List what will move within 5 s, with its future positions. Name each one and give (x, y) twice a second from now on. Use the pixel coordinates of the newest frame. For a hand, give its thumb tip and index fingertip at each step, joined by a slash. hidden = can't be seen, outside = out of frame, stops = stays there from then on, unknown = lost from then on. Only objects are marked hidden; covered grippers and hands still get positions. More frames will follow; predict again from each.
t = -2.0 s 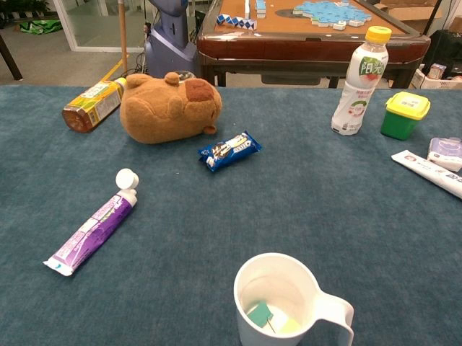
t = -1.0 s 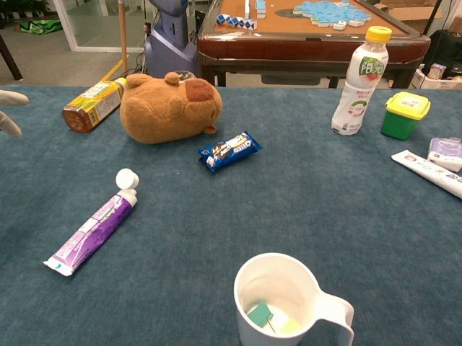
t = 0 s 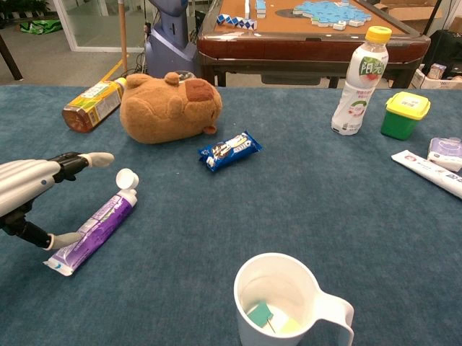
purple toothpaste tube with white flip cap: (96, 228) (98, 223) (97, 214) (89, 208) (85, 205) (85, 205) (85, 204) (88, 195) (111, 152) (137, 134) (153, 132)
left robot hand: (82, 236)/(113, 158) (89, 234)/(118, 166) (82, 225)/(112, 167) (65, 218)/(96, 169) (71, 219)/(92, 189) (74, 215)/(91, 192) (76, 210)/(90, 194) (79, 200)/(90, 185) (101, 156)/(110, 140) (126, 138)/(135, 121) (142, 136)/(150, 117)
right robot hand: outside outside outside outside outside outside outside outside outside (363, 108)/(323, 33) (257, 116)/(227, 63)

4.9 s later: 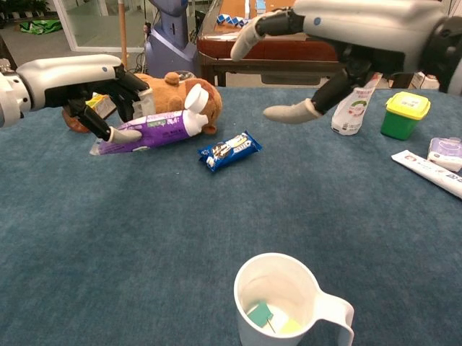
purple toothpaste tube with white flip cap: (152, 131) (157, 133) (153, 135) (146, 133) (144, 129) (147, 120) (155, 115) (165, 108) (172, 101) (173, 97) (172, 97)
left robot hand: (141, 136)/(149, 117) (146, 138)/(154, 120) (142, 136)/(150, 121) (134, 133)/(142, 120) (131, 128)/(139, 114) (132, 122)/(139, 106) (141, 119)/(149, 102) (152, 110)/(158, 92) (157, 104)/(163, 87) (158, 100)/(164, 83) (160, 103)/(163, 83)
right robot hand: (264, 112)/(234, 58) (227, 128)/(201, 84) (226, 143)/(203, 104) (230, 152)/(210, 116) (226, 159)/(209, 123) (229, 130)/(213, 87) (203, 107)/(194, 43) (171, 88)/(175, 28) (157, 68)/(168, 19) (148, 51)/(163, 12) (141, 33)/(158, 2)

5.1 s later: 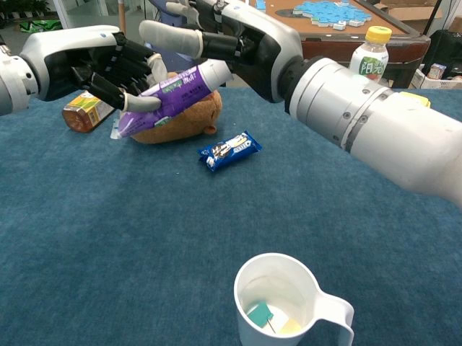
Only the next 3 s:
purple toothpaste tube with white flip cap: (172, 97) (170, 97) (169, 94) (160, 119) (138, 174) (128, 194) (128, 194)
left robot hand: (160, 104)/(162, 83) (161, 105)/(161, 84) (160, 97)/(160, 76) (148, 123)/(150, 105) (132, 172)/(141, 157) (103, 179)/(127, 156) (41, 151)/(69, 119)
right robot hand: (140, 30)/(157, 0) (129, 25)/(147, 0) (129, 21)/(148, 0) (172, 24)/(184, 0) (252, 34)/(249, 0) (328, 63)/(313, 3) (418, 104)/(397, 16)

